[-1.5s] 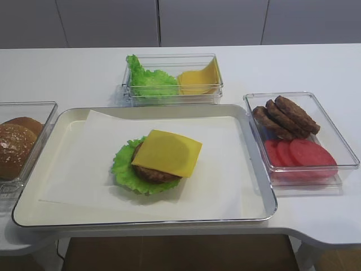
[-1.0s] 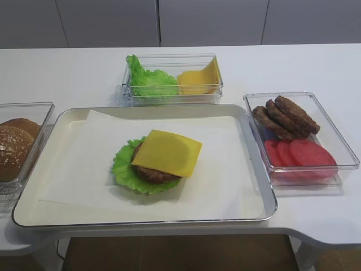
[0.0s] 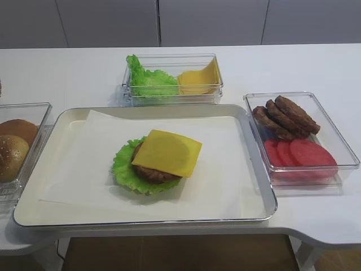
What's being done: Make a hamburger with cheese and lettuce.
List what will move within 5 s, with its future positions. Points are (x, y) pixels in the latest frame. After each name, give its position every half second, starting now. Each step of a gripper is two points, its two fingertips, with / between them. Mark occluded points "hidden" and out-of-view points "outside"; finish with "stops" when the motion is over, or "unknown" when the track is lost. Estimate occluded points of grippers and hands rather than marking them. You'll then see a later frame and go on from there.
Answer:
sesame top bun: hidden (38, 59) (111, 67) (155, 93) (163, 124) (171, 128) (170, 131) (167, 135) (165, 139) (167, 138) (169, 137)
robot's left gripper: outside (24, 52)/(34, 47) (97, 60)/(105, 53) (144, 87)/(151, 80) (150, 122)/(156, 116) (159, 124)/(165, 118) (157, 127)/(163, 122) (154, 132)/(160, 126) (153, 133)/(159, 127) (157, 127)/(163, 122) (157, 130)/(163, 125)

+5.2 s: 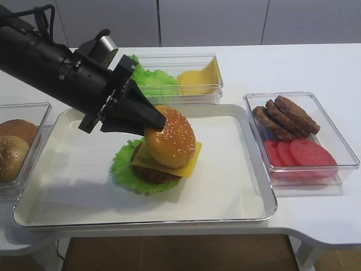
sesame top bun: (170, 137) (170, 138) (170, 138) (169, 138) (167, 137) (164, 139) (162, 141) (159, 144) (157, 148) stops
robot's left gripper: (157, 132)/(163, 126) (157, 133)/(163, 127) (157, 133)/(163, 127) (157, 133)/(163, 127) (152, 132)/(161, 124) (148, 138)/(157, 130) (145, 141)/(158, 130) (139, 147)/(153, 136) (136, 150)/(154, 136) (125, 159)/(145, 146) (124, 154)/(147, 139)

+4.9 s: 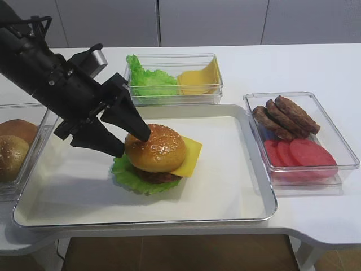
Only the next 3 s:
robot's left gripper: (126, 153)/(148, 138) (121, 157)/(148, 139) (80, 132)/(109, 117) outside/(16, 105) outside outside outside

